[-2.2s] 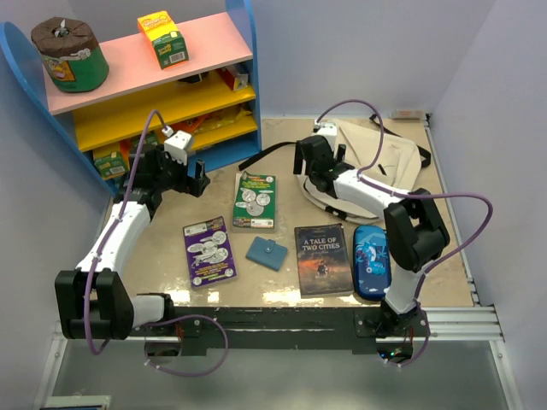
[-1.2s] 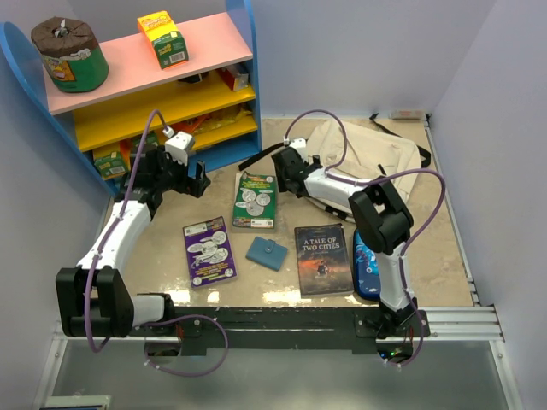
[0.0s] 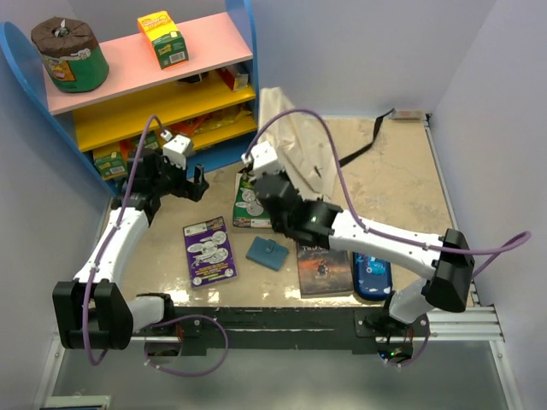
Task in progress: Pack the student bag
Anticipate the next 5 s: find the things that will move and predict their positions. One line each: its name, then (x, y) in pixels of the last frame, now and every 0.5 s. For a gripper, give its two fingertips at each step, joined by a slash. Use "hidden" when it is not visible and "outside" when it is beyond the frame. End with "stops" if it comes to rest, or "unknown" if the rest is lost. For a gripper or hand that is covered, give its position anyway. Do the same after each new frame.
beige backpack: (296, 154) (275, 192) (261, 219) stops
robot's left gripper: (182, 173)/(207, 184) (179, 174)/(205, 186) (172, 165)/(199, 178) (230, 172)/(248, 192) (267, 181)/(273, 205) (271, 187)/(275, 212) (262, 201)/(266, 222) (261, 215)/(261, 216) (251, 199)/(256, 217) (240, 202)/(244, 218) (244, 216)/(244, 218)
robot's right gripper: (275, 171)/(275, 171) (233, 271)/(244, 255) (234, 236)/(257, 218) (309, 194)/(332, 195) (308, 212)/(328, 216) (308, 212)/(315, 213) (309, 211)/(309, 211) (309, 209)/(309, 209) stops

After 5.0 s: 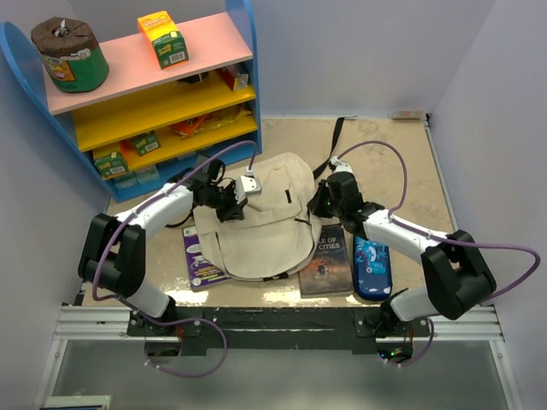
beige backpack: (256, 220) (259, 227) stops
robot's left gripper: (244, 216)/(244, 218) (251, 227)/(252, 238) (266, 184)/(269, 212) (276, 186)/(276, 212) (286, 196)/(281, 215) (283, 203)/(280, 212) (276, 210)/(276, 210) (266, 212)/(266, 212) (264, 208)/(264, 208) (271, 209)/(271, 209) (272, 208)/(272, 208)
robot's right gripper: (309, 205)/(309, 205) (309, 206)/(309, 206) (307, 207)/(307, 207) (303, 204)/(303, 204) (302, 206)/(302, 206) (300, 204)/(300, 204) (300, 204)/(300, 204) (303, 203)/(303, 203) (307, 199)/(313, 199) (292, 196)/(302, 196) (286, 204)/(296, 204)

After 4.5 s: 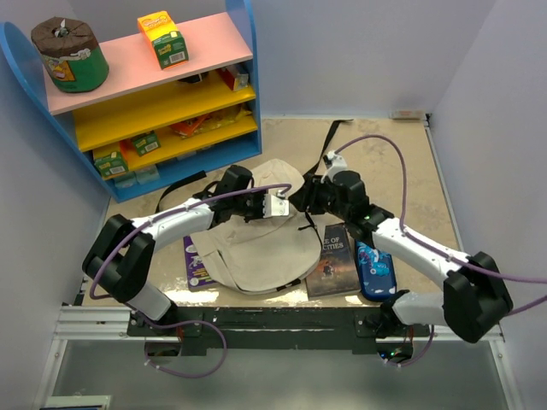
robot's left gripper: (271, 209)/(271, 209) (272, 208)/(272, 208) (272, 208)/(272, 208) (271, 209)/(271, 209) (260, 213)/(260, 213) (213, 218)/(213, 218) (245, 195)/(245, 204) (265, 207)/(261, 215) (266, 212)/(266, 213) (257, 211)/(257, 211) (238, 214)/(238, 214)
robot's right gripper: (290, 198)/(301, 197) (286, 204)/(296, 204) (289, 207)/(295, 207) (292, 208)/(292, 208) (301, 204)/(301, 204) (305, 204)/(305, 204) (303, 203)/(303, 203) (301, 202)/(301, 202) stops

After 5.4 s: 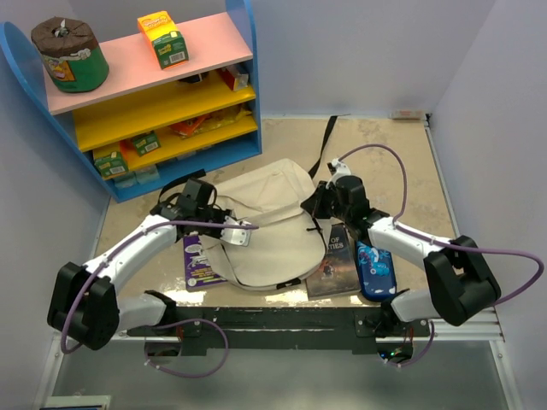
beige backpack: (264, 226) (260, 227) (259, 233) (260, 235) (259, 235) (250, 228) (227, 194) (212, 178) (214, 202) (214, 209) (213, 209)
robot's left gripper: (224, 223)/(224, 223) (240, 187)/(240, 203) (263, 209)/(264, 226) (266, 213)/(266, 231) (263, 213)/(263, 213) (252, 194)/(252, 194) (217, 150)/(217, 150) (183, 149)/(183, 149) (192, 179)/(192, 179) (187, 184)/(187, 184) (186, 185)/(186, 185)
robot's right gripper: (304, 204)/(304, 204) (295, 209)/(295, 209) (295, 219)/(295, 219) (294, 221)/(294, 221) (294, 219)/(294, 219) (288, 216)/(293, 214) (302, 180)/(321, 178) (288, 216)/(310, 211) (273, 259)/(293, 246) (266, 257)/(284, 246) (266, 260)/(268, 259)

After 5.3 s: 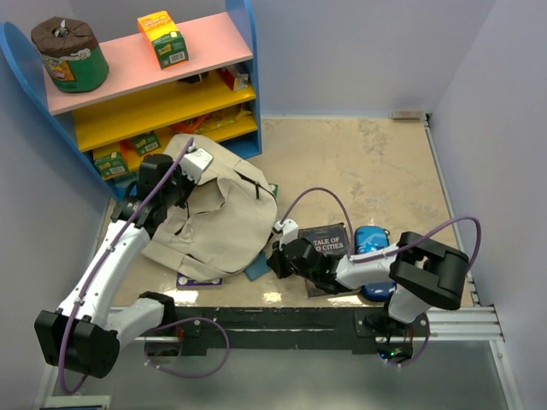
beige backpack: (213, 209) (213, 209) (213, 209) (213, 209) (213, 209) (214, 214) (216, 223) (217, 235) (218, 238) (217, 243) (219, 243)
teal wallet: (255, 262) (257, 263) hidden hidden hidden (260, 254) (240, 233) (227, 223) (219, 228) hidden (221, 233)
robot's left gripper: (186, 185)/(186, 185) (189, 186)/(189, 186) (187, 188)/(187, 188) (187, 188)/(187, 188) (188, 189)/(188, 189) (189, 190)/(189, 190) (200, 195)/(200, 195) (207, 209)/(207, 209) (213, 212)/(213, 212) (214, 218)/(214, 218) (215, 219)/(215, 219)
robot's right gripper: (267, 262)/(267, 262) (278, 244)/(278, 244) (258, 274)/(282, 259) (247, 277)/(271, 260) (259, 273)/(276, 262) (266, 276)/(280, 265) (238, 249)/(252, 238) (228, 229)/(242, 217) (216, 241)/(230, 226) (206, 234)/(227, 216) (223, 229)/(224, 228)

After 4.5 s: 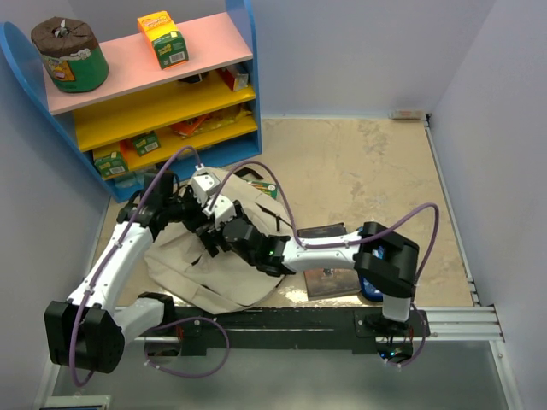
robot's left gripper: (213, 218)/(213, 218) (215, 219)/(215, 219) (215, 220)/(215, 220) (215, 220)/(215, 220) (216, 220)/(216, 220) (217, 222)/(217, 222) (215, 222)/(223, 236) (201, 242)/(200, 254) (196, 262)/(194, 273) (199, 262)/(199, 265) (200, 245)/(200, 245)
robot's right gripper: (204, 234)/(225, 216) (223, 227)/(224, 226) (222, 238)/(222, 238) (230, 237)/(230, 237) (230, 247)/(230, 247) (219, 243)/(219, 243) (240, 235)/(240, 235) (241, 257)/(251, 250) (242, 260)/(251, 252) stops

